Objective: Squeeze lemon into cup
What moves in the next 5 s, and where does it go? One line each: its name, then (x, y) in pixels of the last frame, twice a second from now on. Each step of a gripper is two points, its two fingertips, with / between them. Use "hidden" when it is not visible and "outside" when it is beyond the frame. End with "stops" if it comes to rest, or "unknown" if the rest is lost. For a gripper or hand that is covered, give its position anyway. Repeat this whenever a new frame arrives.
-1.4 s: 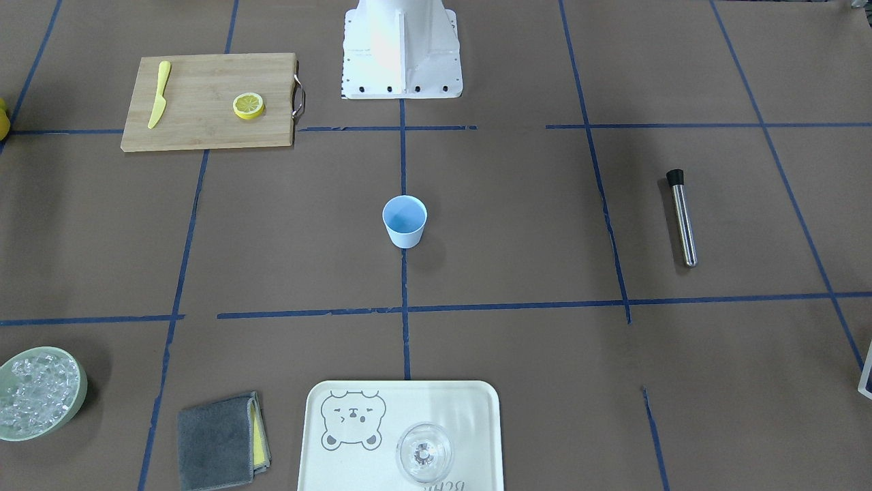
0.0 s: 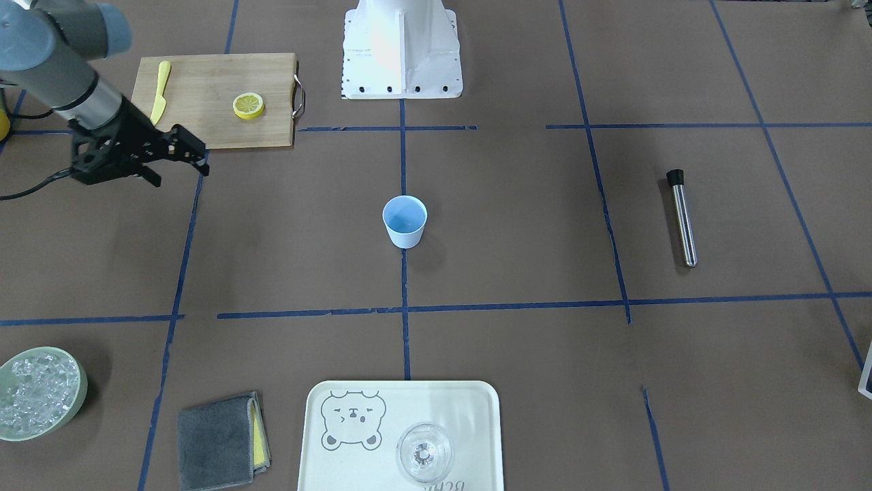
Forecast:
robot's left gripper: outside outside/(871, 198) outside/(846, 202) stops
robot's right gripper: (207, 173)/(162, 183) (261, 119)/(216, 126) (274, 102)/(230, 109) (273, 103)/(229, 109) (273, 102)/(230, 108) (270, 105)/(230, 110) (265, 107)/(235, 111) (262, 108)/(237, 111) (262, 107)/(225, 110) stops

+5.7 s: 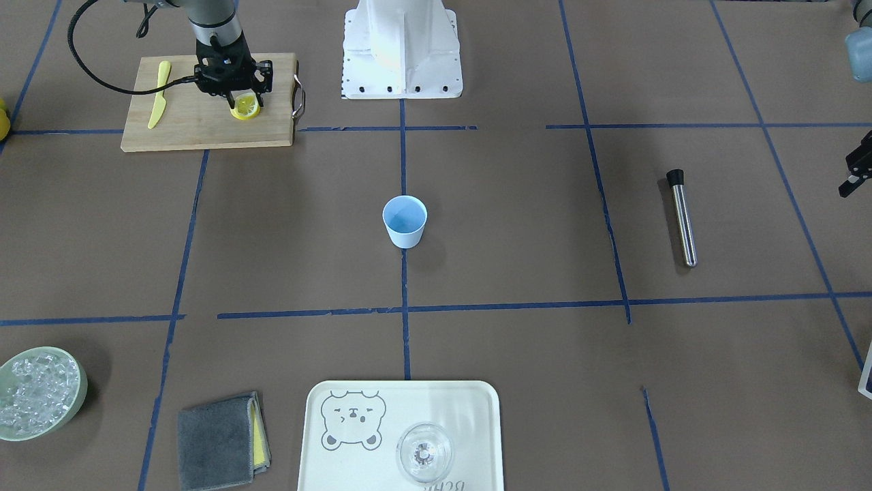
yellow lemon slice: (245, 104) (245, 105) (245, 106) (244, 106) (242, 104) (251, 97) (290, 106) (349, 149) (400, 200) (403, 207) (405, 212)
robot's right gripper: (261, 105)/(234, 107) (252, 103)/(244, 104) (252, 101)/(246, 101) (251, 101)/(245, 102) (247, 101)/(240, 101) (241, 85)/(235, 85) (300, 93)/(294, 94) (356, 136)/(349, 137) (407, 190)/(399, 190) (409, 205)/(402, 205) (411, 203)/(404, 203)

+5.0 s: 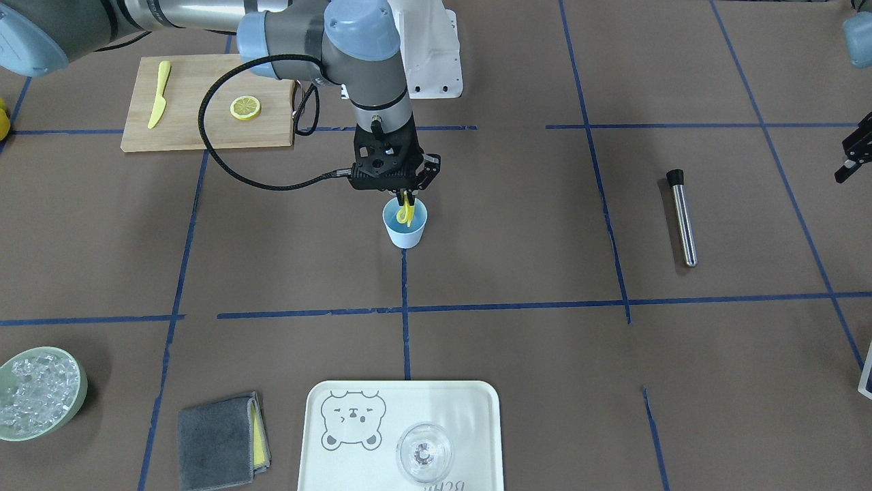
steel muddler with black tip: (681, 217) (681, 217) (681, 217) (681, 217) (681, 217) (681, 217) (681, 217) (682, 216) (683, 216) (609, 204) (536, 193)
robot's left gripper: outside/(841, 181) outside/(840, 178) outside/(840, 176) outside/(837, 180) (805, 217)/(756, 202) (738, 234)/(692, 225) (714, 246)/(670, 239) (702, 248)/(676, 244) (686, 244)/(672, 241) (643, 234)/(629, 229) (512, 207)/(498, 197)
robot's right gripper: (411, 203)/(404, 203) (410, 208)/(403, 208) (413, 211)/(399, 211) (423, 210)/(391, 210) (343, 212)/(290, 215) (229, 231)/(173, 238) (208, 233)/(151, 240) (208, 232)/(151, 240) (210, 230)/(153, 238) (209, 229)/(152, 237) (194, 230)/(135, 237)

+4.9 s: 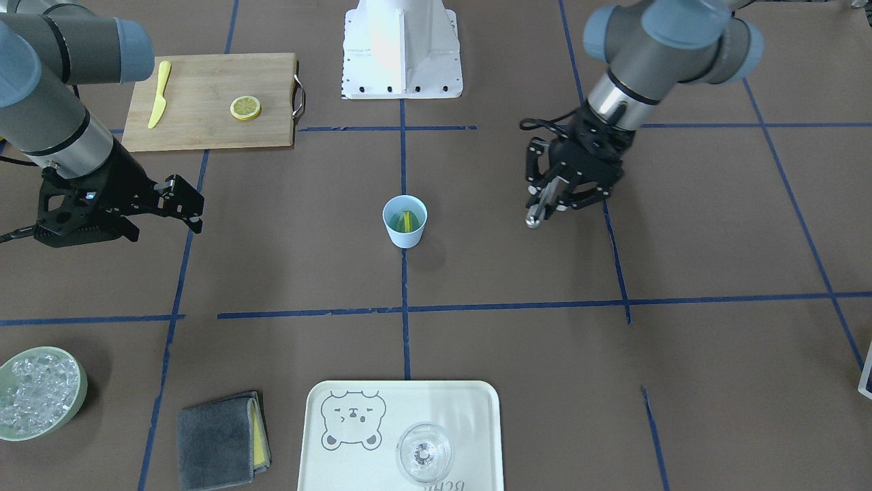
steel muddler with black tip: (550, 195) (488, 186) (426, 176) (406, 181) (404, 192) (401, 191) (398, 185) (394, 178) (459, 214) (539, 259) (603, 265)
robot's left gripper: (547, 215)/(533, 207) (439, 189)/(425, 176) (409, 177)/(394, 163) (402, 180)/(386, 168) (405, 196)/(390, 185) (401, 215)/(387, 206) (398, 215)/(384, 205) (384, 175)/(369, 165) (422, 187)/(403, 178) (526, 272)/(507, 267) (629, 308)/(611, 301)
robot's right gripper: (198, 230)/(140, 237) (180, 232)/(121, 239) (176, 229)/(115, 236) (170, 218)/(110, 225) (165, 217)/(106, 223) stops

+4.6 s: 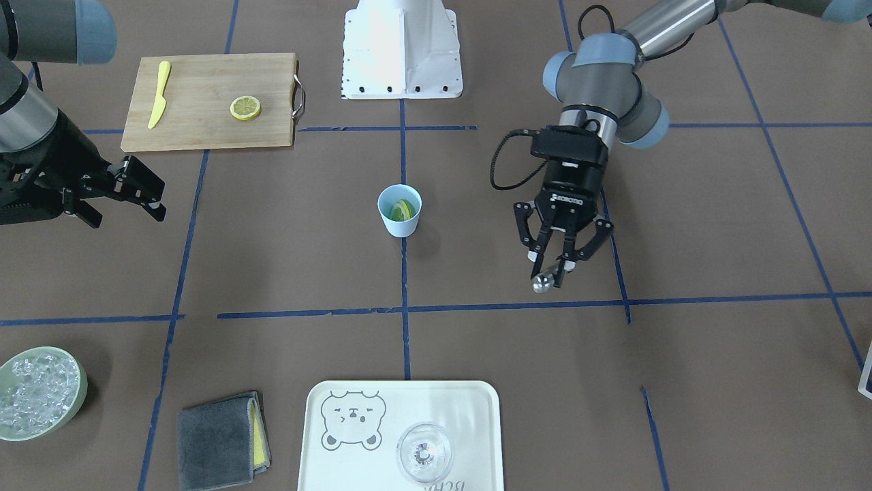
steel muddler with black tip: (555, 267) (615, 265) (675, 262) (684, 245) (693, 228) (700, 213) (695, 213) stops
robot's left gripper: (548, 284)/(530, 279) (640, 308)/(622, 302) (681, 284)/(664, 281) (707, 244)/(693, 243) (717, 240)/(704, 241) (716, 242)/(703, 243) (708, 240)/(695, 241) (721, 236)/(681, 235) (744, 227)/(695, 220) (860, 216)/(804, 204) outside
robot's right gripper: (162, 217)/(102, 224) (162, 220)/(102, 227) (161, 221)/(102, 227) (161, 222)/(101, 228) (160, 221)/(100, 227) (159, 220)/(99, 226) (159, 220)/(99, 226) (156, 220)/(97, 226) (100, 233)/(36, 237) outside outside

